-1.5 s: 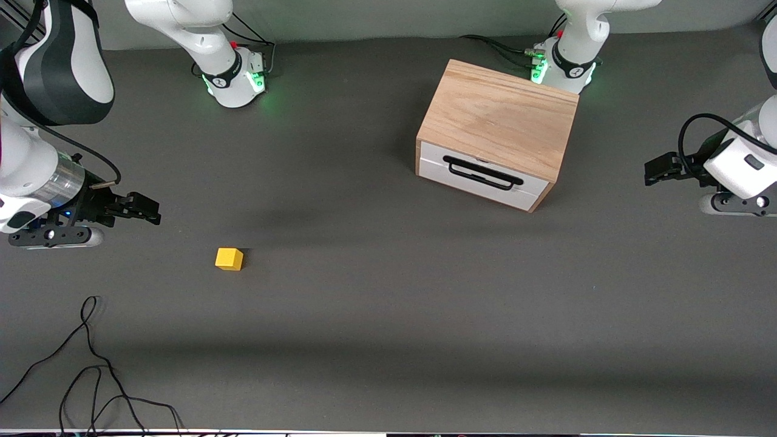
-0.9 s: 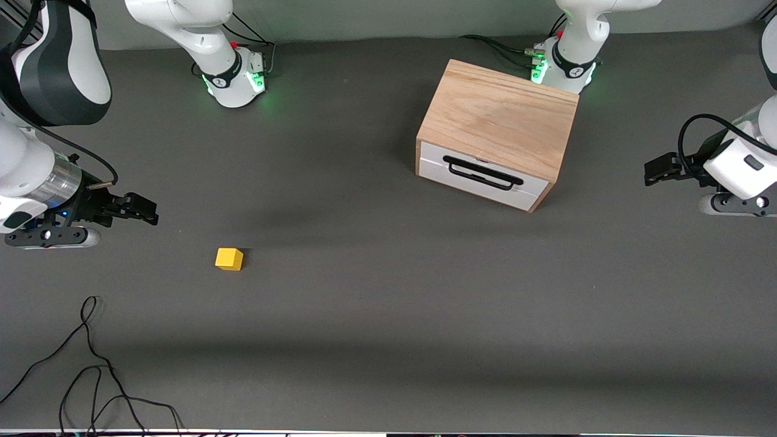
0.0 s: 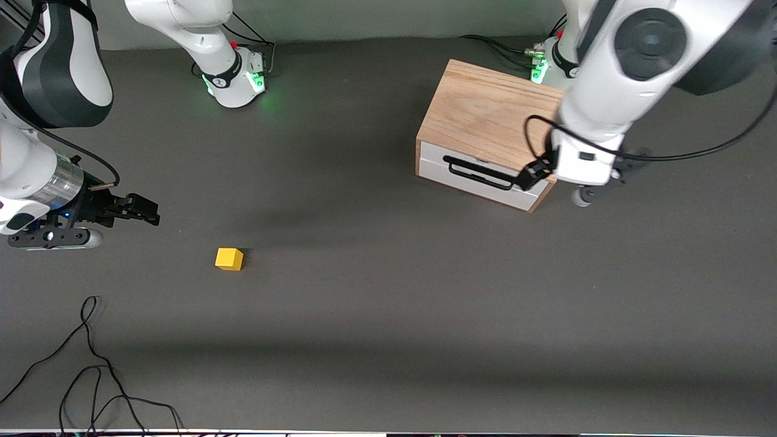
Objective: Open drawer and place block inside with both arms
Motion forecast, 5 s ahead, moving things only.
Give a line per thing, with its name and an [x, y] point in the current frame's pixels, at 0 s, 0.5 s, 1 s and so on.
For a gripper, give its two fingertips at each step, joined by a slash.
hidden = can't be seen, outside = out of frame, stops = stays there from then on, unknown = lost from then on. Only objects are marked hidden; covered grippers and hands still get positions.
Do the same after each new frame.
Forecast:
white-fronted wooden drawer: [492, 146] [492, 146] [492, 146] [492, 146] [492, 146] [492, 146] [492, 146] [492, 147] [491, 150] [484, 165] [482, 171]
robot's left gripper: [528, 185]/[565, 160] [484, 185]/[506, 150] [480, 198]/[497, 162] [480, 208]/[489, 170] [475, 214]/[483, 179] [470, 205]/[480, 172] [470, 207]/[481, 175] [470, 212]/[482, 180] [467, 218]/[478, 186] [457, 237]/[469, 204] [455, 242]/[467, 209]
robot's right gripper: [114, 223]/[156, 222] [118, 223]/[159, 221] [144, 242]/[182, 240] [168, 259]/[203, 258] [187, 262]/[219, 263] [204, 260]/[234, 262] [206, 261]/[236, 263] [210, 260]/[239, 262] [211, 259]/[240, 262] [213, 260]/[240, 263] [217, 261]/[237, 263]

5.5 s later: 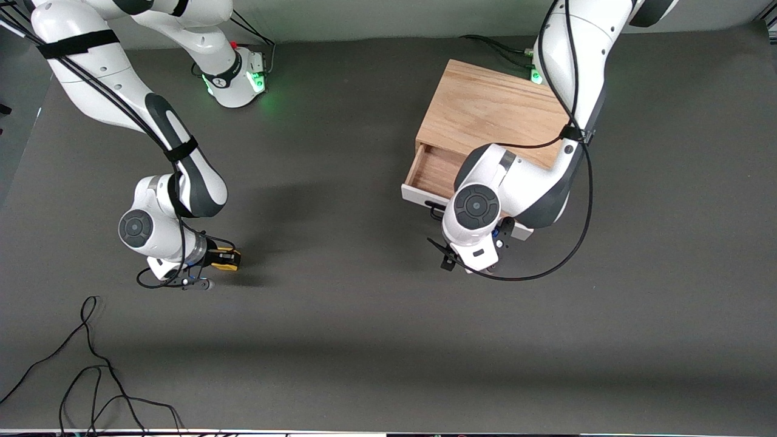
yellow block: [226, 259] [220, 258] [208, 252] [241, 230] [345, 189] [429, 167] [454, 173] [457, 179] [460, 185] stops
white-fronted wooden drawer: [477, 183] [472, 196] stops
robot's left gripper: [449, 258]/[462, 225] [440, 280]/[452, 247] [479, 302]/[497, 265] [580, 245]/[615, 214] [640, 205]/[687, 187] [654, 189]/[705, 184] [656, 175]/[706, 174] stops
robot's right gripper: [219, 262]/[236, 263] [215, 263]/[232, 264] [196, 256]/[215, 257] [216, 237]/[239, 240] [345, 192]/[367, 200] [423, 156]/[446, 162] [443, 183]/[463, 188] [449, 191]/[468, 196] [451, 189]/[473, 195] [444, 187]/[477, 196] [408, 191]/[447, 203]

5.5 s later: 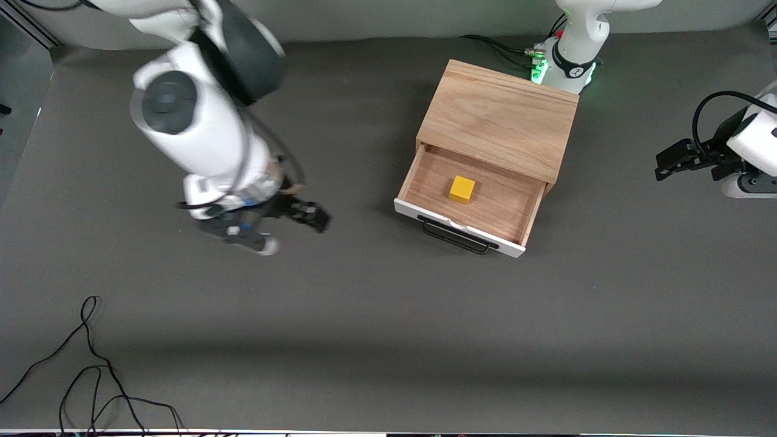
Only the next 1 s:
robot's right gripper: [284, 215]/[323, 229] [158, 206]/[198, 217] [88, 193]/[129, 196]

